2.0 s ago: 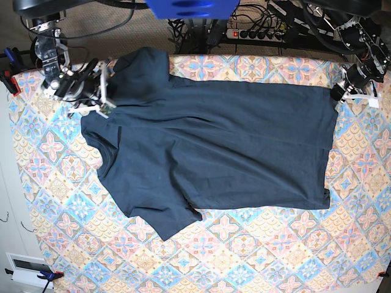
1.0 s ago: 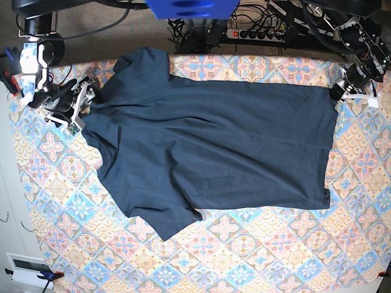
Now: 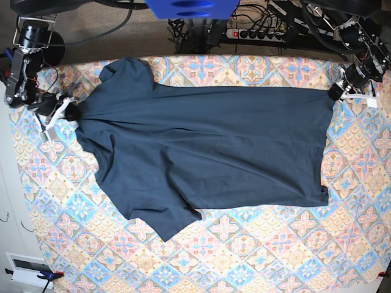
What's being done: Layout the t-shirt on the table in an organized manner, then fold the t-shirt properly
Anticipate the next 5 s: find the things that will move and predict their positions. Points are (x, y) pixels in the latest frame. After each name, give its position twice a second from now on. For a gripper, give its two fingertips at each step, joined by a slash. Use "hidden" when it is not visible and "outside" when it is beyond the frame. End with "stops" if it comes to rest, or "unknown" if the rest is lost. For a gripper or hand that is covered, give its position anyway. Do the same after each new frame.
dark blue t-shirt: (200, 145) (198, 154) (200, 146) stops
robot's right gripper: (79, 110)/(79, 110) (61, 141)/(61, 141) (68, 116)/(57, 121) (114, 89)/(106, 97) (110, 77)/(103, 86) (112, 82)/(105, 91) (115, 89)/(108, 98) (125, 84)/(118, 93) (125, 82)/(118, 91) (116, 85)/(114, 88) (95, 91)/(94, 92)

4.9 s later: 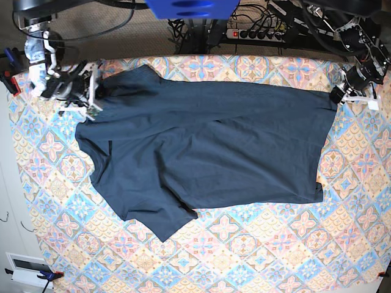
robot's right gripper: (100, 88)/(99, 90) (94, 83)/(93, 84) (98, 88)/(90, 97) (113, 78)/(105, 87) (110, 74)/(102, 83) (110, 74)/(102, 83) (116, 75)/(108, 83) (123, 83)/(119, 88) (112, 88)/(110, 90) (99, 85)/(94, 91) (113, 84)/(105, 93)

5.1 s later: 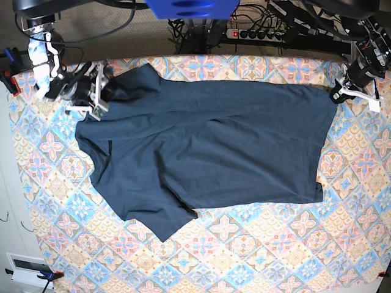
dark blue t-shirt: (200, 143) (200, 143) (203, 141) (205, 138) (208, 135) (206, 134) stops
robot's left gripper: (332, 98)/(332, 98) (332, 99)/(332, 99) (332, 98)/(332, 99) (335, 88)/(335, 88) (340, 68)/(339, 68) (337, 76)/(336, 77) (334, 94)/(333, 94) stops
robot's right gripper: (110, 83)/(102, 92) (105, 81)/(104, 83) (103, 68)/(102, 69) (105, 54)/(104, 56) (104, 57)/(103, 58) (90, 84)/(89, 86) (96, 120)/(94, 121) (93, 82)/(84, 91) (99, 54)/(91, 63) (107, 54)/(99, 63) (109, 76)/(100, 85)

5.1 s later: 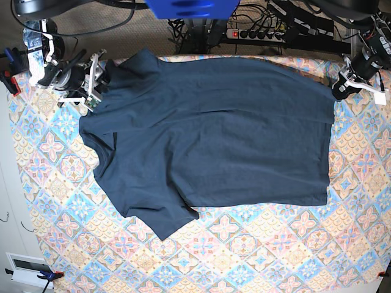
robot's left gripper: (334, 93)/(334, 94) (334, 94)/(334, 94) (334, 94)/(334, 94) (336, 83)/(335, 83) (339, 103)/(338, 103) (330, 118)/(330, 118) (329, 113)/(329, 113) stops
robot's right gripper: (105, 77)/(97, 87) (114, 71)/(106, 82) (111, 74)/(107, 80) (125, 83)/(124, 85) (110, 115)/(109, 117) (97, 101)/(90, 108) (83, 81)/(73, 87) (92, 81)/(82, 86) (97, 79)/(87, 84) (96, 79)/(94, 80) (87, 94)/(85, 95)

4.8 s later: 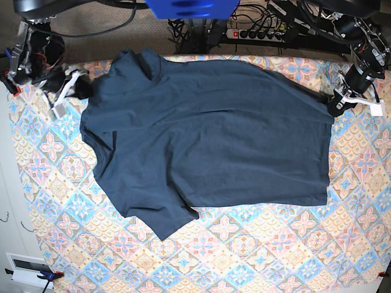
dark blue t-shirt: (202, 136) (202, 137) (201, 139) (200, 139) (200, 139) (201, 144) (203, 150) (205, 156) stops
robot's left gripper: (330, 112)/(329, 112) (333, 117)/(333, 117) (332, 129)/(332, 130) (329, 126)/(329, 127) (328, 124)/(328, 124) (328, 124)/(328, 124) (329, 124)/(328, 125) (349, 123)/(349, 124) (342, 118)/(342, 118) (333, 127)/(333, 127) (336, 118)/(334, 122)
robot's right gripper: (92, 87)/(91, 88) (88, 95)/(86, 96) (94, 123)/(91, 124) (90, 83)/(80, 86) (101, 78)/(92, 80) (107, 76)/(106, 76) (89, 95)/(88, 96) (92, 132)/(91, 132) (94, 137)/(93, 137) (101, 142)/(99, 142) (112, 112)/(102, 115)

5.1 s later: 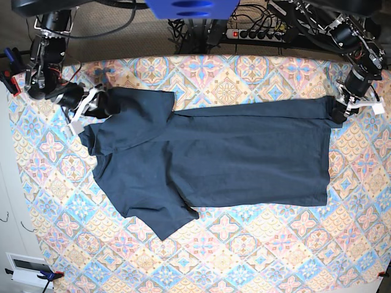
dark blue t-shirt: (205, 156) (205, 156) (208, 159) (209, 160) (209, 160) (208, 160) (208, 160) (208, 160) (210, 158) (212, 157) (216, 153)
robot's left gripper: (335, 116)/(334, 121) (335, 115)/(333, 119) (335, 115)/(333, 120) (334, 114)/(332, 119) (334, 115)/(332, 119) (334, 115)/(332, 120) (334, 114)/(332, 119) (334, 103)/(330, 111) (317, 103)/(306, 117) (318, 105)/(317, 105) (326, 89)/(325, 90)
robot's right gripper: (118, 105)/(108, 109) (131, 90)/(125, 93) (121, 115)/(120, 116) (125, 154)/(124, 154) (119, 133)/(118, 133) (97, 137)/(91, 139) (104, 130)/(95, 132) (118, 126)/(110, 129) stops

